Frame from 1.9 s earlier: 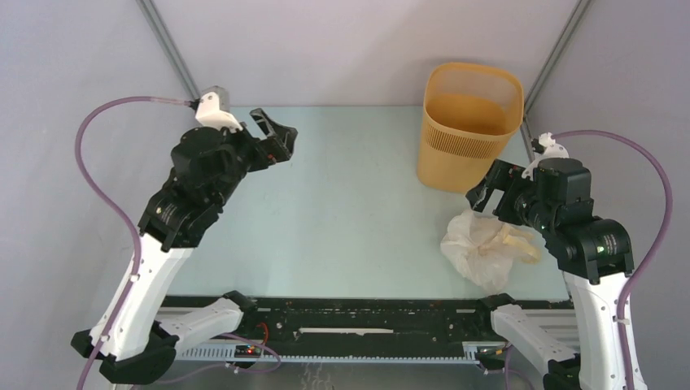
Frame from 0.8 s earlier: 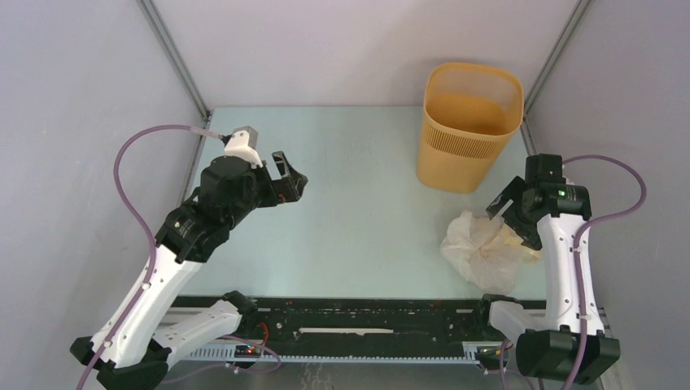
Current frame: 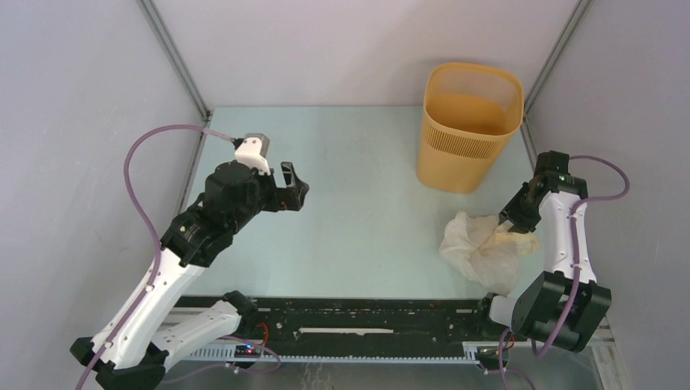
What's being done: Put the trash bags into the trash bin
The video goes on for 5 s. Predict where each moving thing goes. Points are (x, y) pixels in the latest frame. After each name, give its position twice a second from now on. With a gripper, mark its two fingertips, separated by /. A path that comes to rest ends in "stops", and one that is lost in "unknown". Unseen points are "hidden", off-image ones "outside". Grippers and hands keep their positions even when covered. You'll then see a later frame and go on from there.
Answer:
translucent trash bag with yellow rim: (485, 250) (460, 253) (438, 250) (348, 205) (319, 219) (318, 221) (329, 212) (329, 213) (330, 211) (333, 205) (328, 220)
robot's left gripper: (275, 183)/(307, 185) (271, 173)/(304, 173) (272, 173)/(304, 170) (263, 172)/(295, 168) (278, 176)/(310, 173) (310, 192)/(337, 194) (328, 194)/(348, 196) (344, 186)/(362, 189) (354, 177)/(357, 176) (338, 181)/(338, 181) (342, 192)/(342, 192)
robot's right gripper: (501, 223)/(509, 230) (464, 221)/(464, 221) (412, 217)/(412, 217) (359, 165)/(359, 165) (354, 221)/(354, 221) (350, 194)/(350, 194) (333, 167)/(333, 167) (339, 166)/(339, 166) (345, 163)/(345, 163) (391, 177)/(408, 179) (391, 212)/(410, 200)

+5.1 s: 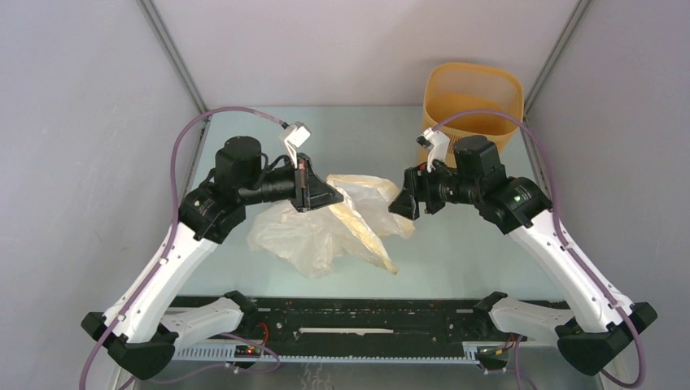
translucent trash bag with yellow rim: (327, 224) (330, 224) (350, 215) (366, 200) (383, 186) (390, 194) (398, 201) (345, 150) (339, 170) (354, 182) (364, 178)
robot's left gripper: (343, 197)/(343, 197) (345, 199)/(345, 199) (323, 162)/(342, 168) (314, 185)/(339, 193) (367, 232)/(388, 241) (347, 210)/(373, 211) (352, 196)/(352, 196) (279, 96)/(279, 96) (309, 210)/(309, 210) (311, 170)/(339, 167) (287, 210)/(308, 209)
robot's right gripper: (390, 207)/(408, 197) (375, 218)/(388, 208) (396, 187)/(396, 187) (391, 156)/(391, 156) (401, 148)/(401, 148) (409, 168)/(409, 168) (410, 178)/(410, 178) (396, 133)/(396, 133) (399, 219)/(399, 219) (406, 169)/(406, 169) (410, 140)/(410, 140)

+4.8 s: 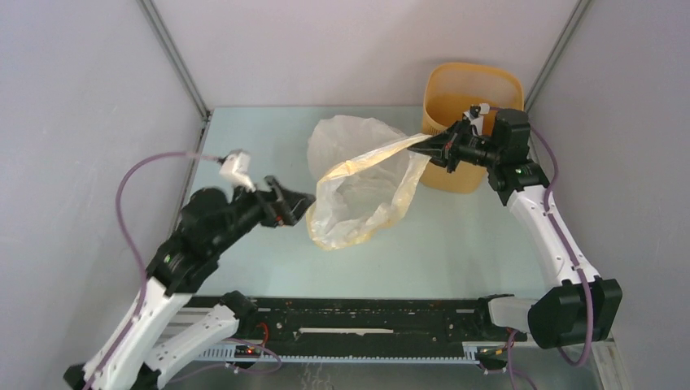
translucent trash bag with yellow rim: (361, 179) (369, 175) (373, 173) (374, 171) (369, 171) (326, 162) (293, 95) (300, 79) (316, 120) (325, 173) (327, 157)
robot's left gripper: (289, 195)/(314, 195) (315, 235)/(336, 236) (332, 229)/(345, 232) (338, 232)/(348, 234) (329, 215)/(329, 215) (268, 143)/(268, 143) (262, 167)/(262, 167) (290, 200)/(290, 200) (266, 147)/(266, 147) (283, 191)/(283, 191) (285, 211)/(285, 211)
robot's right gripper: (410, 147)/(410, 147) (411, 131)/(411, 131) (413, 129)/(413, 129) (415, 126)/(415, 126) (412, 149)/(412, 149) (392, 160)/(392, 160) (387, 161)/(387, 161) (371, 201)/(371, 201) (386, 165)/(386, 165) (391, 201)/(391, 201) (396, 228)/(396, 228)

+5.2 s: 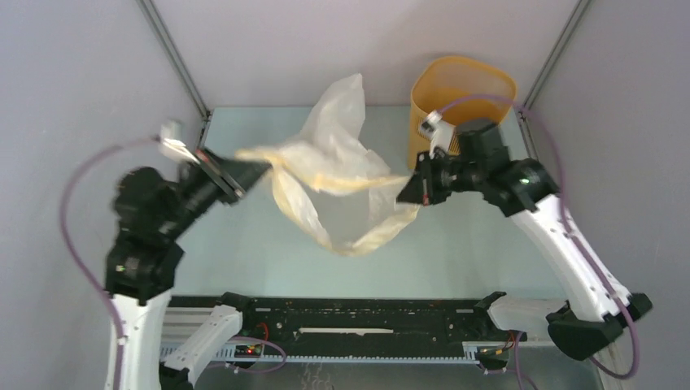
translucent trash bag with yellow rim: (334, 167) (319, 149) (318, 163) (321, 187) (328, 200) (339, 204) (367, 195) (373, 185) (369, 178) stops
robot's left gripper: (271, 161)/(271, 161) (272, 177)/(272, 177) (253, 212)/(271, 206) (208, 185)/(237, 182) (298, 161)/(324, 173) (349, 180)/(372, 193) (318, 163)/(339, 170) (328, 168)/(357, 175) (368, 186)/(390, 196) (359, 166)/(384, 176) (363, 170)/(363, 170)
robot's right gripper: (398, 199)/(398, 199) (402, 170)/(402, 170) (390, 157)/(390, 157) (383, 154)/(383, 154) (380, 156)/(380, 156) (377, 148)/(377, 148) (392, 141)/(392, 141) (394, 130)/(394, 130) (396, 123)/(396, 123) stops

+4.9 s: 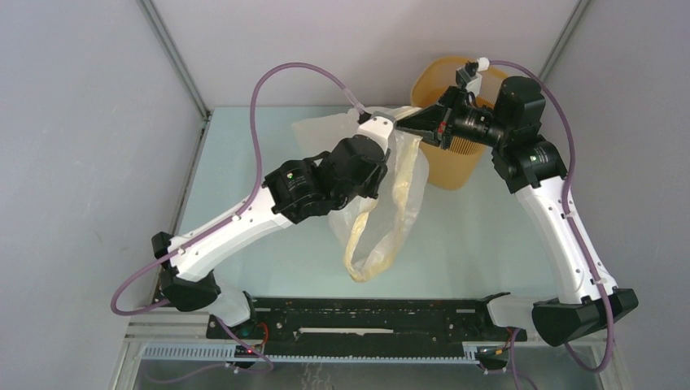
translucent trash bag with yellow rim: (368, 180) (365, 177) (360, 172) (356, 168) (342, 165) (327, 162) (315, 163) (330, 179) (336, 187) (329, 196) (322, 197)
robot's left gripper: (370, 170)/(379, 173) (328, 166)/(328, 166) (347, 145)/(347, 145) (336, 106)/(336, 106) (317, 112)/(317, 112) (292, 104)/(292, 104) (238, 134)/(238, 134) (273, 144)/(273, 144) (284, 139)/(284, 139) (290, 142)/(290, 142) (298, 150)/(298, 150)
robot's right gripper: (396, 124)/(396, 124) (392, 129)/(398, 132) (393, 196)/(414, 191) (384, 218)/(408, 209) (373, 236)/(389, 229) (381, 204)/(381, 204) (393, 159)/(393, 159) (392, 179)/(404, 178) (394, 181)/(413, 178) (447, 135)/(473, 143) (488, 105)/(513, 127)

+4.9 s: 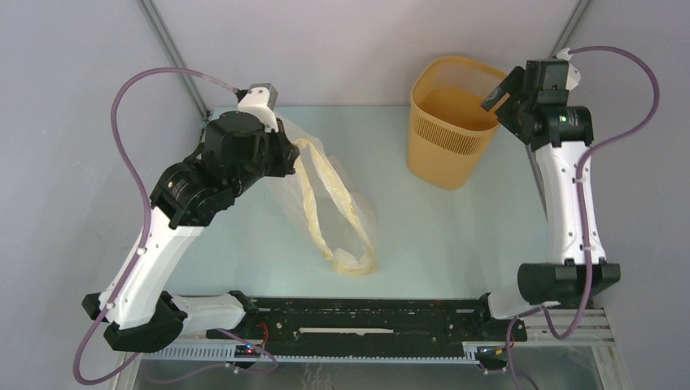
translucent trash bag with yellow rim: (322, 197) (322, 197) (322, 197) (323, 197) (323, 197) (325, 197) (326, 195) (326, 192) (316, 175) (343, 141) (411, 104)
orange plastic trash bin: (459, 122) (459, 122) (453, 122) (430, 156) (433, 161) stops
robot's left gripper: (298, 150)/(298, 150) (297, 149)/(297, 149) (298, 150)/(298, 150) (303, 150)/(303, 150) (304, 149)/(304, 149) (304, 145)/(304, 145) (300, 136)/(300, 136) (295, 114)/(295, 114) (280, 95)/(280, 95) (259, 72)/(259, 72) (354, 94)/(354, 94)
robot's right gripper: (488, 105)/(514, 127) (475, 123)/(495, 142) (471, 140)/(481, 148) (480, 164)/(481, 165) (468, 163)/(487, 173) (464, 153)/(501, 159) (347, 187)/(378, 170) (307, 204)/(337, 181) (317, 185)/(341, 171) (337, 137)/(340, 136) (433, 55)/(433, 55)

